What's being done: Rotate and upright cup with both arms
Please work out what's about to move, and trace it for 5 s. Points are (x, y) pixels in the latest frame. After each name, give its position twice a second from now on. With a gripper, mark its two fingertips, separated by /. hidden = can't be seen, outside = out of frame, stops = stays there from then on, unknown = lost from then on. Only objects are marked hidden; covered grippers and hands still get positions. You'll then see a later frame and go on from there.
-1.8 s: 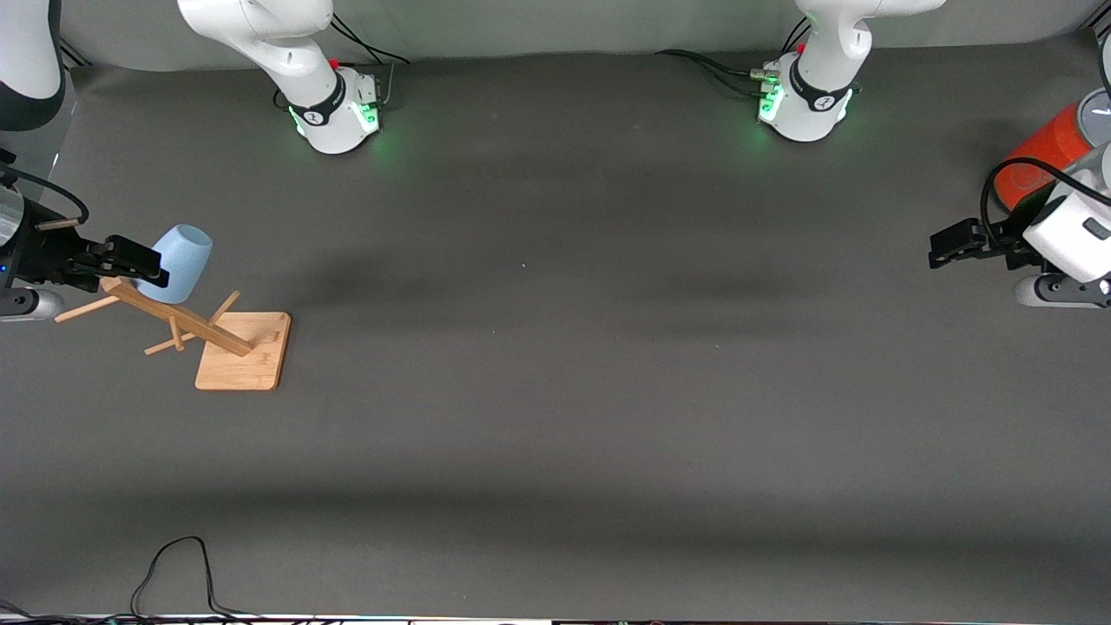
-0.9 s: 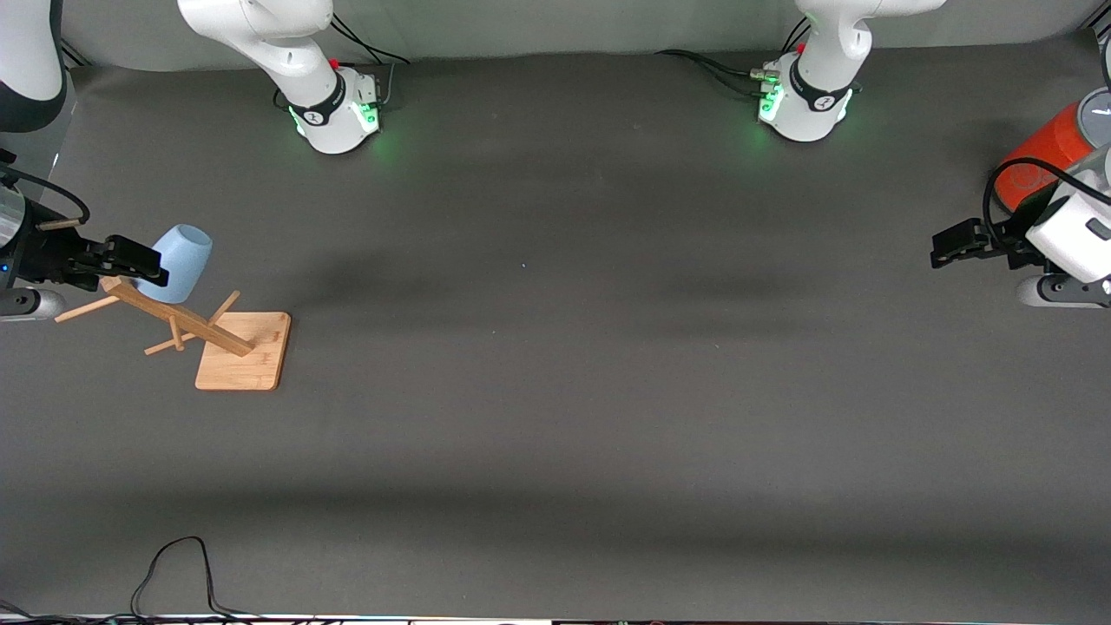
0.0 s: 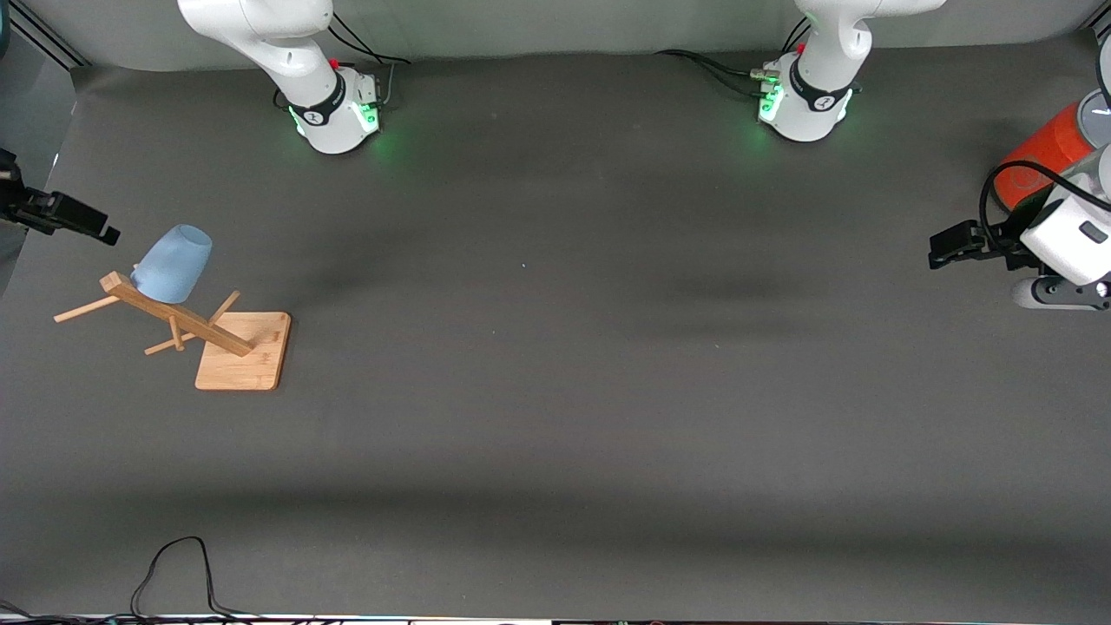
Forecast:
light blue cup: (174, 264) (174, 264) (175, 264) (176, 265) (177, 266) (176, 261) (191, 239) (222, 201) (352, 175) (491, 208) (549, 242)
robot's left gripper: (935, 262)/(1006, 264) (929, 262)/(1001, 264) (926, 263)/(997, 266) (922, 267)/(992, 269) (924, 267)/(994, 269) (927, 272)/(998, 273) (937, 286)/(1009, 287) (939, 291)/(1011, 293) (942, 297)/(1014, 299) stops
robot's right gripper: (57, 229)/(114, 240) (72, 220)/(112, 254) (125, 244)/(162, 277) (149, 254)/(183, 286) (161, 262)/(193, 292) (164, 264)/(192, 291) (159, 236)/(187, 264) (201, 195)/(228, 229) (336, 163)/(358, 203) (478, 194)/(492, 236) (555, 228)/(560, 266)

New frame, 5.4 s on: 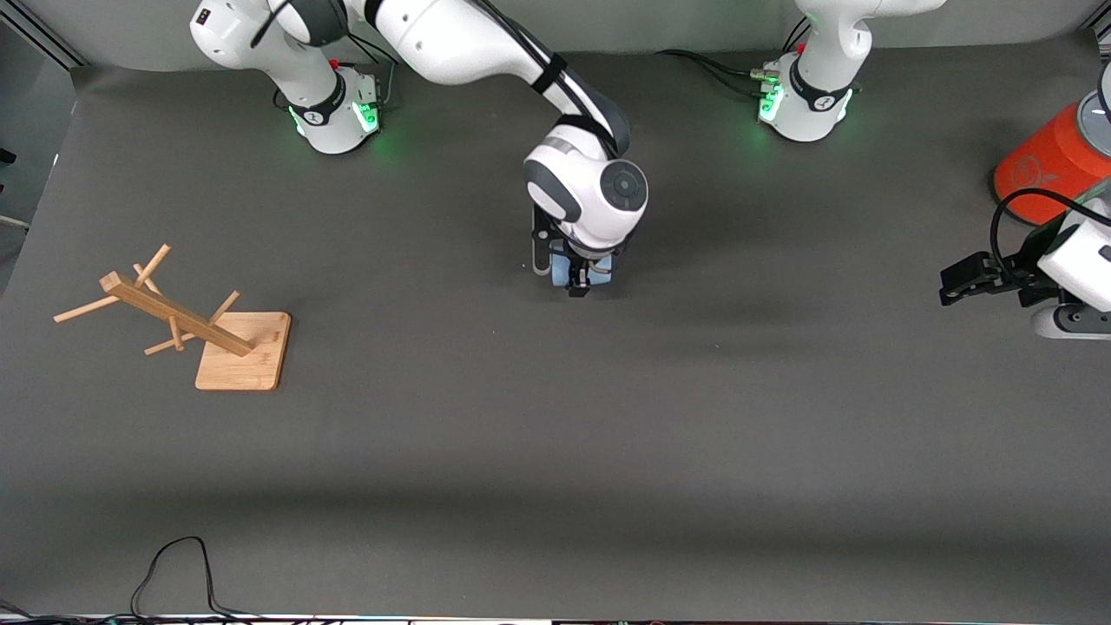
light blue cup: (581, 267) (585, 279) (585, 286) (585, 294) stops
robot's left gripper: (946, 299)/(1019, 301) (943, 301)/(1015, 302) (936, 302)/(1007, 301) (924, 302)/(992, 299) (846, 282)/(912, 275) (709, 258)/(774, 245) (612, 279)/(668, 262) (576, 271)/(622, 254) (563, 272)/(604, 252) (544, 298)/(585, 275) (563, 308)/(592, 292)
robot's right gripper: (568, 250)/(569, 287) (571, 262)/(571, 297) (573, 263)/(573, 305) (550, 230)/(552, 278) (446, 201)/(465, 257) (272, 208)/(315, 258) (135, 231)/(190, 260) (94, 270)/(154, 276) (85, 287)/(150, 286) stops

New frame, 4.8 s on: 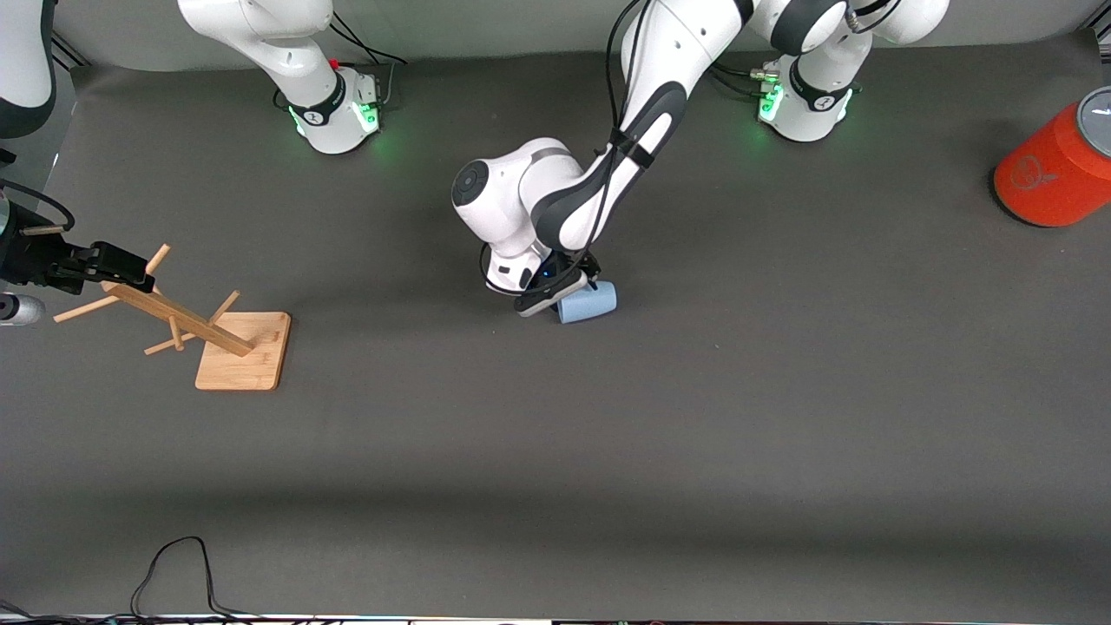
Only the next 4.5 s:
light blue cup: (587, 304) (579, 301) (558, 297) (559, 295) (556, 298) (557, 294) (561, 291) (564, 290) stops
robot's left gripper: (555, 307)/(592, 286) (576, 303)/(589, 296) (571, 292)/(574, 291) (571, 288)/(573, 287) (563, 292)/(587, 279) (562, 291)/(592, 276) (575, 279)/(606, 265) (586, 274)/(619, 261) (662, 292)/(704, 278) (825, 303)/(883, 296)

